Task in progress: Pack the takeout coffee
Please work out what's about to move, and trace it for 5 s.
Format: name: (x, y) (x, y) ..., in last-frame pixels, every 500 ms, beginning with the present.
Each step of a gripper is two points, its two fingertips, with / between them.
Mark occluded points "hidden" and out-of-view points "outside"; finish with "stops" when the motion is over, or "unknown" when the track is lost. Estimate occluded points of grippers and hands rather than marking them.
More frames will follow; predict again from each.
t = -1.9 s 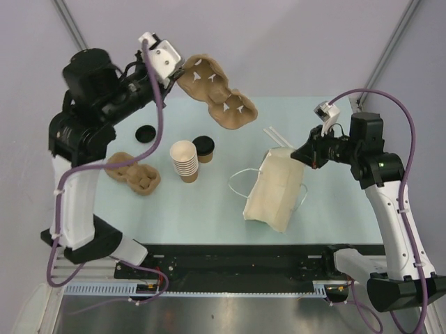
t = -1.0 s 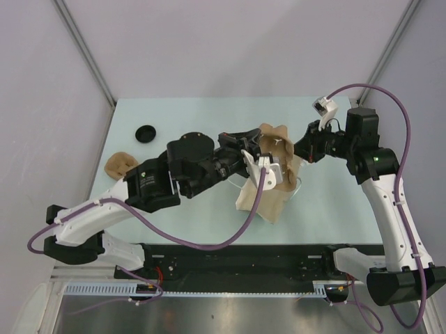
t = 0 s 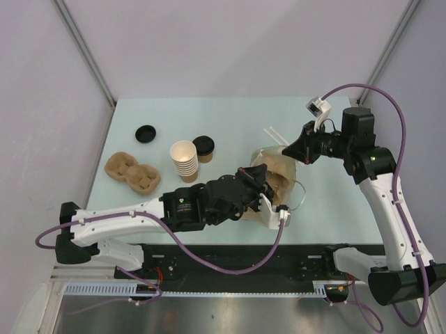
brown pulp cup carrier: (272, 184) (270, 185) (271, 180) (267, 191) (263, 191) (261, 187) (258, 188) (255, 193) (251, 197) (263, 199) (271, 198)
green and cream paper bag: (270, 186) (269, 186) (268, 187) (267, 187) (265, 186) (263, 186) (260, 185) (258, 188) (254, 189) (266, 193) (271, 190)
robot's left gripper: (267, 167)/(267, 167) (264, 162)/(264, 162) (267, 153)/(267, 153) (261, 171)/(261, 171) (258, 164)/(258, 164) (261, 162)/(261, 162) (254, 167)/(254, 167) (257, 155)/(257, 169) (252, 141)/(254, 166) (231, 126)/(244, 159) (188, 125)/(208, 148)
robot's right gripper: (283, 151)/(283, 151) (281, 152)/(281, 152) (280, 152)/(280, 152) (279, 153)/(279, 153) (277, 154)/(277, 154) (276, 155)/(276, 155) (275, 155)/(275, 155) (274, 155)/(274, 155) (275, 156)/(275, 156) (280, 161)/(280, 161) (283, 167)/(295, 163)

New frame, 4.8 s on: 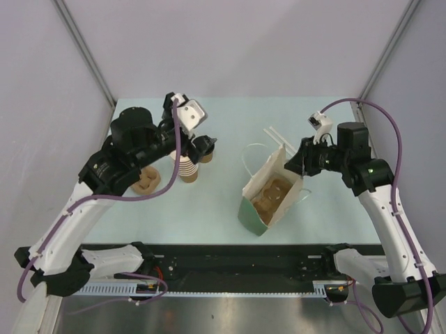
robot's left gripper: (195, 112)/(216, 138) (188, 146)/(207, 165) (195, 143)/(212, 162) (203, 116)/(221, 132) (195, 125)/(213, 137) (191, 130)/(209, 139) (191, 134)/(209, 142) (192, 139)/(210, 146) stops
robot's right gripper: (284, 166)/(289, 164) (287, 161)/(304, 155) (295, 161)/(310, 154) (302, 162)/(304, 162) (302, 163)/(302, 163) stops

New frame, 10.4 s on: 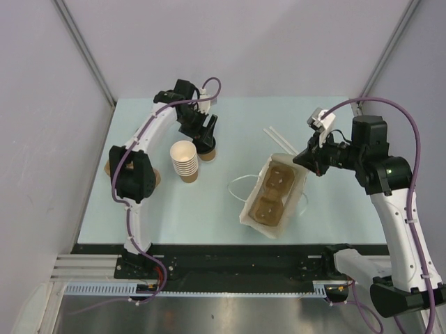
brown pulp cup carrier: (272, 194) (275, 191) (278, 188) (282, 185) (283, 184) (287, 184) (289, 185) stops
green and cream paper bag: (274, 195) (276, 194) (279, 187) (282, 180) (283, 180) (286, 179) stops
coffee cup with black lid: (205, 148) (209, 130) (236, 135) (264, 144) (264, 137) (229, 143) (221, 174) (224, 177) stops
robot's left gripper: (197, 139)/(211, 145) (200, 129)/(214, 135) (215, 102)/(226, 120) (254, 132)/(258, 159) (252, 116)/(261, 141) (218, 127)/(230, 145) (215, 164)/(226, 178) (220, 167)/(231, 180) stops
robot's right gripper: (294, 159)/(294, 159) (292, 159)/(292, 159) (292, 153)/(292, 153) (294, 149)/(294, 149) (296, 148)/(296, 148) (301, 149)/(301, 149) (305, 149)/(305, 149) (310, 151)/(310, 151) stops

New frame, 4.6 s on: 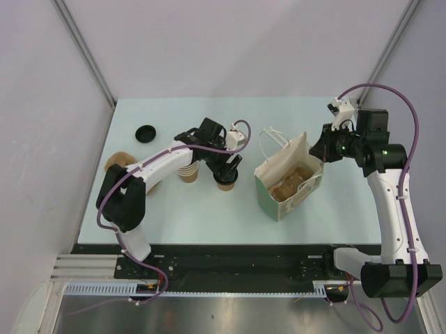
brown pulp cup carrier: (291, 186) (291, 186) (291, 186) (291, 185) (290, 185) (289, 185) (289, 188) hidden (282, 197) stops
green and cream paper bag: (289, 180) (289, 180) (289, 180) (289, 179) (289, 179) (289, 179) (288, 181) (288, 182) (284, 185) (283, 188) (281, 189)
coffee cup with black lid: (225, 177) (225, 177) (224, 178) (236, 135) (262, 124) (288, 170) (285, 182) hidden hidden hidden hidden
robot's left gripper: (221, 166)/(232, 179) (221, 166)/(232, 179) (221, 166)/(232, 179) (217, 120)/(230, 134) (266, 114)/(272, 140) (285, 156)/(292, 177) (286, 168)/(293, 187) (282, 175)/(289, 194) (277, 171)/(282, 191) (272, 179)/(274, 200) (269, 179)/(271, 200)
robot's right gripper: (310, 151)/(310, 151) (313, 151)/(313, 151) (312, 151)/(312, 151) (312, 151)/(312, 151) (309, 149)/(309, 149) (308, 151)/(308, 151) (308, 154)/(308, 154) (311, 156)/(311, 156) (308, 171)/(312, 170) (299, 160)/(314, 153) (286, 160)/(289, 157)

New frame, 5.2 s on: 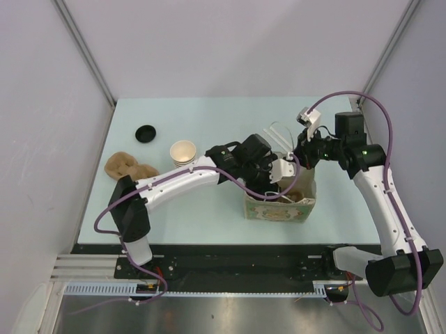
brown pulp cup carrier: (281, 198) (277, 185) (271, 187) (268, 187) (268, 188) (267, 189) (264, 189) (261, 190) stops
green and cream paper bag: (280, 189) (273, 179) (265, 186) (263, 186) (262, 188) (261, 188) (258, 189) (255, 189) stops
robot's left gripper: (267, 180)/(269, 201) (261, 172)/(264, 194) (256, 175)/(259, 197) (251, 171)/(255, 193) (250, 173)/(252, 195) (249, 171)/(251, 193) (248, 171)/(250, 193) (246, 172)/(247, 195) (250, 170)/(249, 193) (249, 173)/(247, 196) (244, 175)/(240, 198)
robot's right gripper: (287, 157)/(287, 157) (289, 147)/(289, 147) (284, 160)/(284, 160) (283, 162)/(283, 162) (280, 166)/(280, 166) (281, 166)/(281, 166) (275, 170)/(275, 170) (275, 168)/(275, 168) (270, 170)/(270, 170) (271, 168)/(271, 168) (269, 172)/(269, 172)

